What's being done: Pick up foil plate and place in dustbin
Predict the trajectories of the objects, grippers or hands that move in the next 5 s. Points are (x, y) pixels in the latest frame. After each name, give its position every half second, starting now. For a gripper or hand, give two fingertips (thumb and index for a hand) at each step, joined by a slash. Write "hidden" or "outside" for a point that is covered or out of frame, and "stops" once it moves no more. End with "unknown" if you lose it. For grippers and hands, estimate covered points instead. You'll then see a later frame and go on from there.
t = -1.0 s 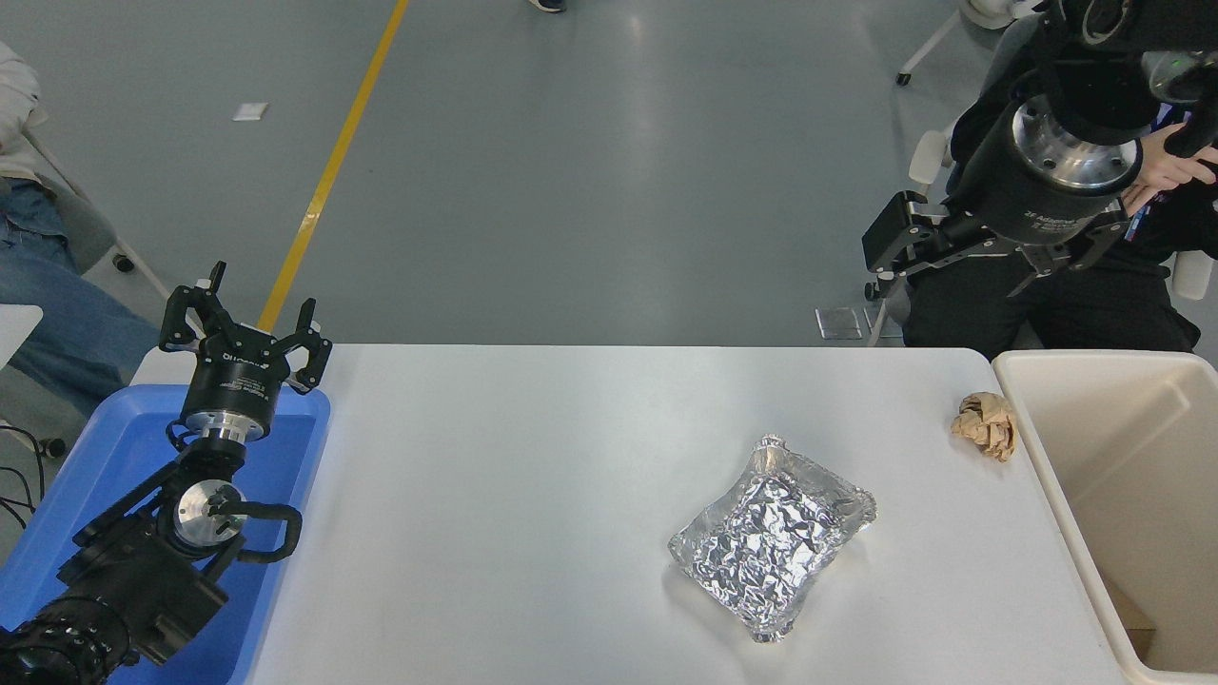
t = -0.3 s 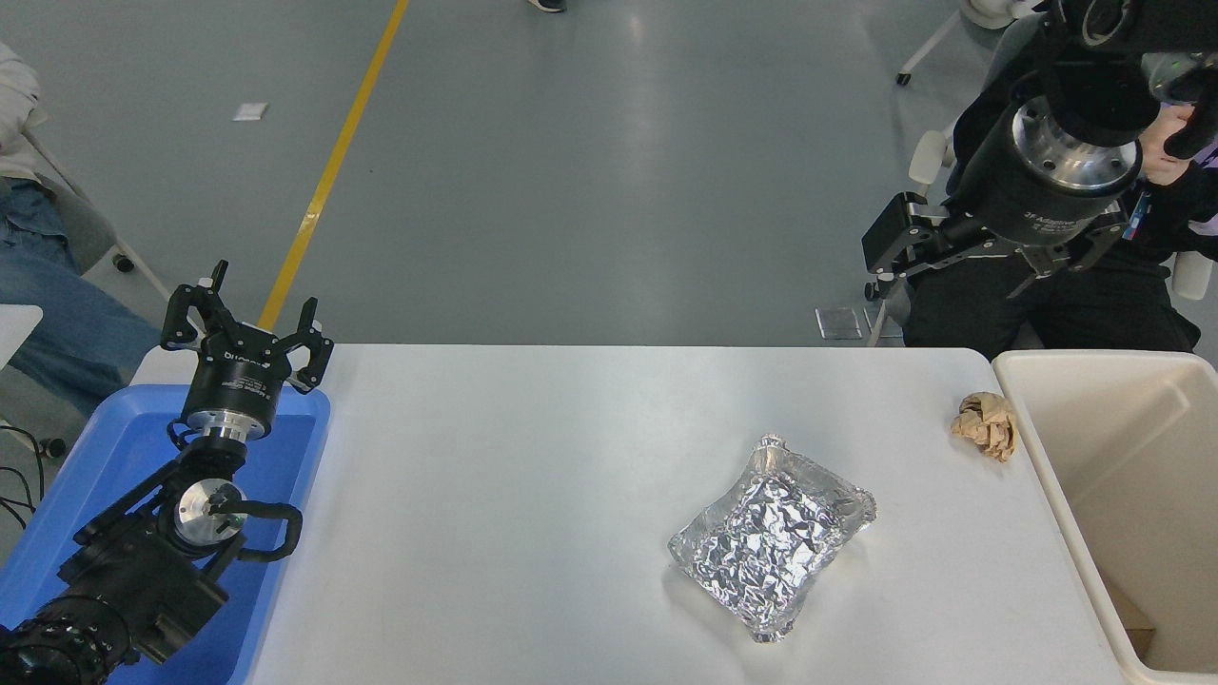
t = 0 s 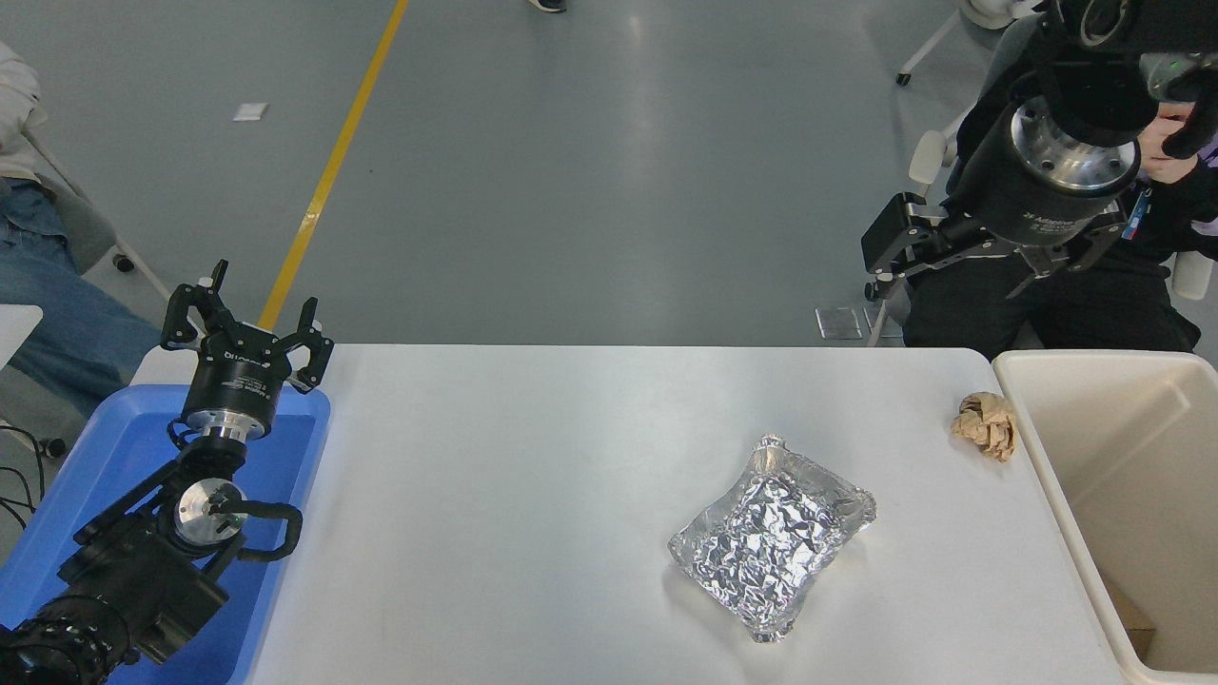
left hand: (1172, 114)/(1193, 110) (1154, 118)/(1184, 110) (1165, 129)/(1195, 122) (1175, 121)/(1207, 138) (1185, 122)/(1214, 149) (1159, 171)/(1177, 200) (1092, 258)/(1092, 295) (1061, 293)/(1056, 322) stops
right hand: outside outside outside (1205, 101)/(1184, 137) (1209, 108)/(1188, 141) (1183, 165)/(1155, 192) (1109, 261)/(1075, 287) (1068, 297)/(1041, 325) stops
robot's right gripper: (893, 284)/(1006, 284) (860, 297)/(968, 303) (848, 342)/(953, 353) (837, 441)/(926, 462) (828, 488)/(903, 531) (808, 525)/(868, 577) (807, 538)/(850, 576) (811, 554)/(832, 574) (813, 556)/(828, 570) (813, 568)/(813, 568) (811, 565)/(811, 565)

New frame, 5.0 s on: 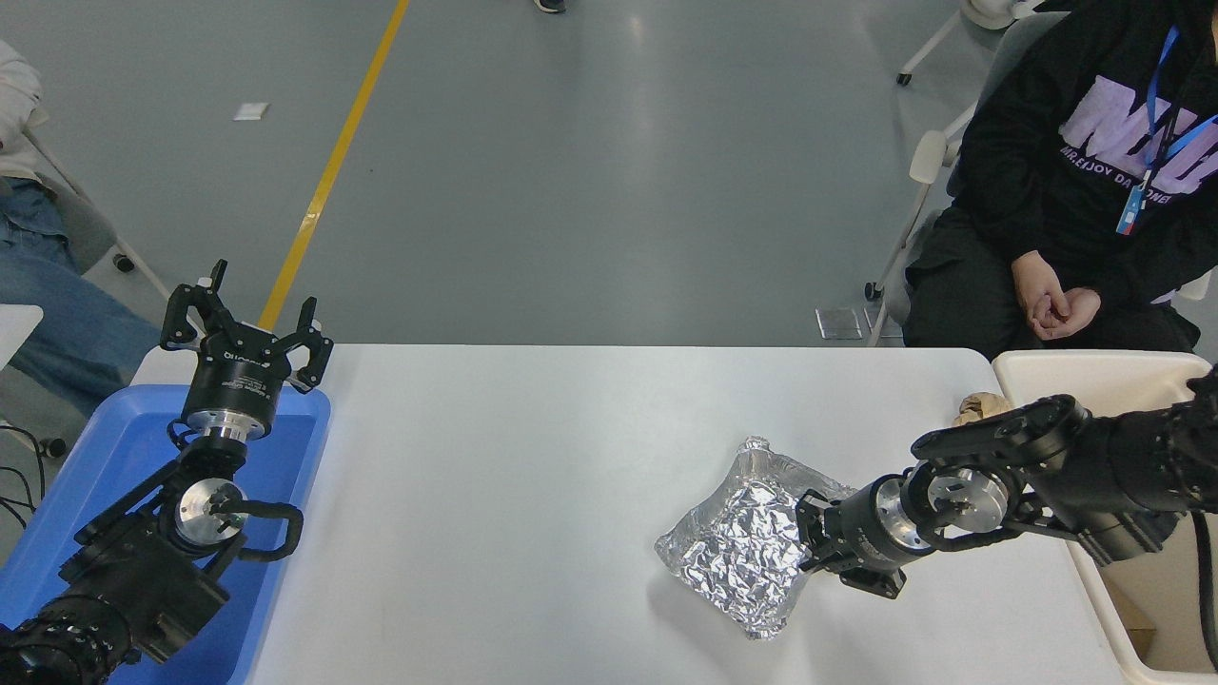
crumpled foil plate: (757, 535) (822, 482) (894, 376) (954, 285) (1047, 250) (1156, 294) (1198, 414) (1207, 450) (1195, 469) (1135, 519) (1096, 577)
robot's right gripper: (811, 564)/(811, 564) (901, 492)/(901, 492) (967, 380)/(967, 380) (1039, 282)/(1039, 282) (1152, 260)/(1152, 260) outside outside outside outside outside outside

